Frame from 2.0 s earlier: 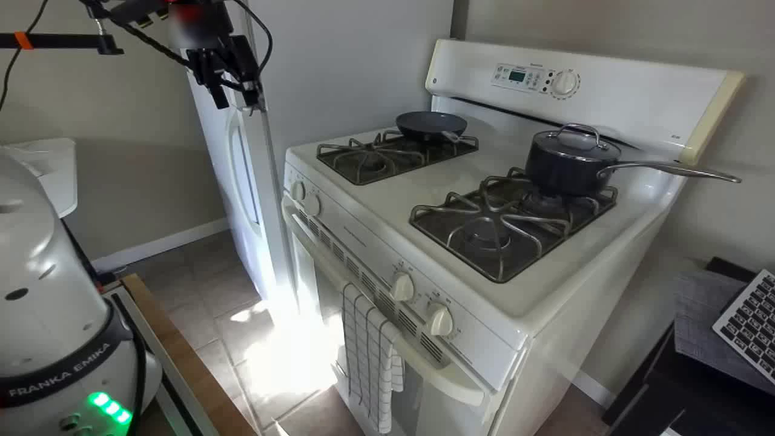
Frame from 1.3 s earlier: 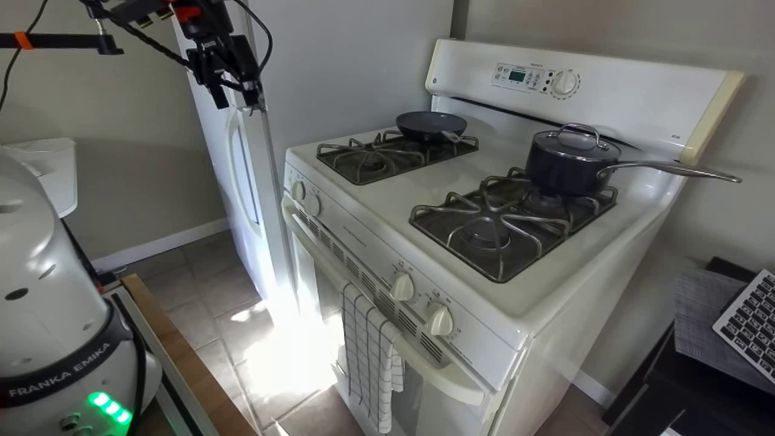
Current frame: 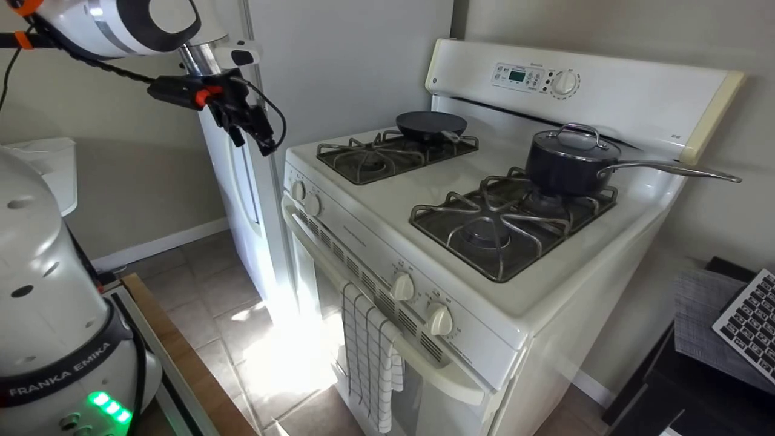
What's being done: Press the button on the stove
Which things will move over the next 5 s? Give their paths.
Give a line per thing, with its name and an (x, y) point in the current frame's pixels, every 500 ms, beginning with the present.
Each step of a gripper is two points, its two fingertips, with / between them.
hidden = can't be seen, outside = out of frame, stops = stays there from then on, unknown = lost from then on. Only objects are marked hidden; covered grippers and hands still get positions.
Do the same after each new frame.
gripper: (268, 154)/(243, 147) (275, 147)/(251, 135) (285, 150)/(263, 138) (293, 168)/(278, 158) (281, 174)/(278, 171) (279, 177)/(279, 177) (279, 183)/(279, 183) (284, 186)/(284, 186) stops

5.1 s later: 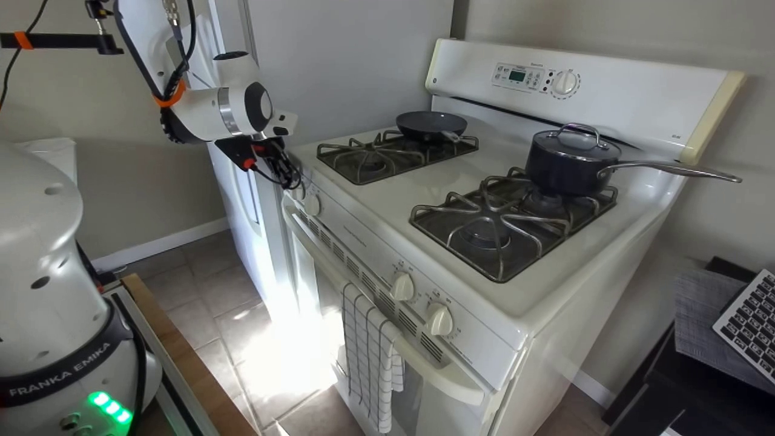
gripper: (287, 187)/(286, 187) (287, 185)/(287, 185) (287, 185)/(287, 185) (287, 183)/(287, 183) (287, 178)/(287, 178) (289, 176)/(287, 174) (298, 178)/(288, 171) (300, 177)/(288, 165) (294, 172)/(282, 160) (292, 164)/(279, 150) (292, 155)/(279, 142)

